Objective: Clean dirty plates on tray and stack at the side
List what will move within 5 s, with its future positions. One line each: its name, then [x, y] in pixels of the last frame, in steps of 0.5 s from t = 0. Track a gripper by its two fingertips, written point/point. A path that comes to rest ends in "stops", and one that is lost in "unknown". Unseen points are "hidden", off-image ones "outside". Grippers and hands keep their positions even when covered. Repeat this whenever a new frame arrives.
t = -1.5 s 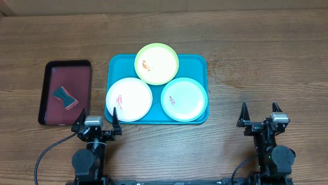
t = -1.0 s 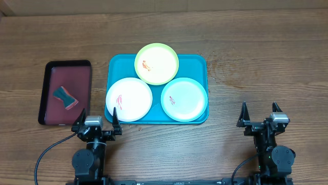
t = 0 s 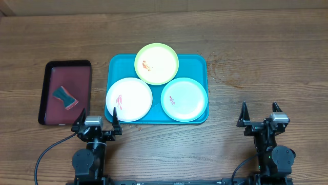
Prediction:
robot's left gripper: [86, 109]/[114, 109] [86, 109]/[114, 109] [91, 108]/[118, 108] [78, 100]/[108, 100] [81, 79]/[110, 75] [63, 76]/[90, 64] [40, 103]/[57, 82] [58, 109]/[73, 92] [70, 103]/[70, 103] [54, 105]/[71, 88] [58, 93]/[58, 92]

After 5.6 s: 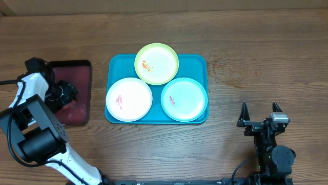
green and pink sponge: [64, 98] [64, 98] [64, 96] [63, 96] [61, 96] [63, 96] [64, 96] [65, 95] [66, 91] [63, 87] [67, 82]
robot's left gripper: [61, 107]/[72, 96] [60, 102]/[72, 89] [48, 98]/[64, 84] [58, 91]/[58, 91] [62, 101]/[65, 99] [56, 98]/[73, 84] [60, 93]/[60, 93] [61, 82]/[61, 82] [67, 93]/[67, 93] [53, 73]/[53, 73] [56, 69]/[57, 68]

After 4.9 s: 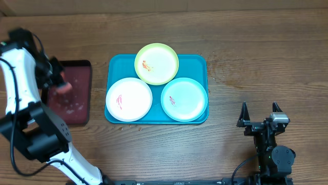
green and pink sponge: [61, 83] [93, 75] [132, 94] [132, 99] stops
robot's left gripper: [60, 77]/[60, 77] [94, 72]/[94, 72] [133, 92]/[133, 92] [127, 100]/[137, 98] [91, 65]/[115, 55] [86, 69]/[110, 58] stops
robot's right gripper: [245, 103]/[273, 103] [245, 103]/[273, 103] [245, 103]/[273, 103] [245, 103]/[273, 103] [245, 103]/[273, 103] [237, 103]/[264, 97] [254, 103]/[287, 90] [227, 56]/[240, 47] [155, 68]/[177, 65] [147, 80]/[159, 79] [150, 87]/[159, 86]

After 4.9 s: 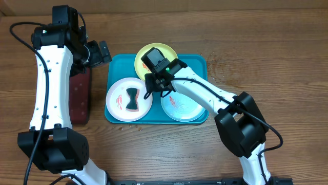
green and pink sponge: [132, 99] [132, 99] [132, 99] [132, 99] [132, 99] [132, 99] [127, 99] [120, 99] [118, 98] [127, 99] [136, 102]
robot's left gripper: [85, 69]/[110, 58] [90, 67]/[106, 60] [97, 76]/[110, 70] [119, 92]/[133, 87] [125, 95]/[136, 92] [128, 99]/[137, 97] [129, 99]/[133, 98] [122, 98]/[122, 98] [115, 96]/[116, 96] [129, 99]/[129, 99] [140, 102]/[140, 102]
robot's right gripper: [150, 86]/[160, 85] [148, 97]/[155, 96] [152, 98]/[154, 98] [152, 98]/[154, 98] [152, 98]/[154, 98] [152, 98]/[154, 98] [152, 98]/[154, 98] [152, 98]/[154, 98] [153, 97]/[154, 97] [155, 95]/[157, 95] [155, 95]/[156, 94]

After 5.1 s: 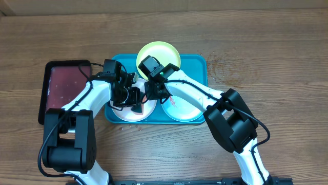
green and pink sponge: [138, 103] [121, 98] [121, 93] [126, 88] [115, 93] [130, 95] [131, 95] [127, 95] [135, 96] [126, 94] [103, 89]
robot's left gripper: [138, 102]/[138, 102] [115, 95]/[115, 95] [121, 80]/[121, 80] [127, 83]/[127, 83] [109, 91]/[109, 91] [131, 92]/[131, 92] [128, 100]/[128, 100] [116, 95]/[117, 95] [136, 94]/[136, 94] [120, 94]/[121, 94] [101, 82]/[102, 82]

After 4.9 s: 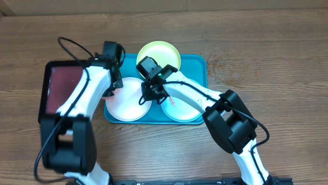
green and pink sponge: [109, 90] [79, 84] [75, 88] [71, 93] [67, 98] [68, 97] [69, 97] [69, 96] [70, 96] [71, 94] [73, 92]
white plate: [129, 99] [129, 98] [129, 87] [129, 75] [129, 64] [149, 59] [168, 55] [199, 55] [231, 63] [236, 67] [236, 67]
robot's left gripper: [104, 86]/[104, 86] [73, 78]/[74, 78] [58, 88]/[58, 88] [61, 93]/[61, 93] [62, 94]/[62, 94] [63, 93]/[63, 93] [64, 93]/[64, 93] [65, 92]/[65, 92] [65, 92]/[66, 92] [66, 91]/[66, 91] [76, 85]/[76, 85]
robot's right gripper: [152, 95]/[152, 95] [152, 92]/[152, 92] [147, 74]/[147, 74] [143, 66]/[143, 66] [141, 58]/[141, 58] [138, 67]/[138, 67] [153, 62]/[153, 62] [231, 52]/[231, 52] [256, 70]/[256, 70] [244, 65]/[253, 70] [190, 40]/[205, 40]

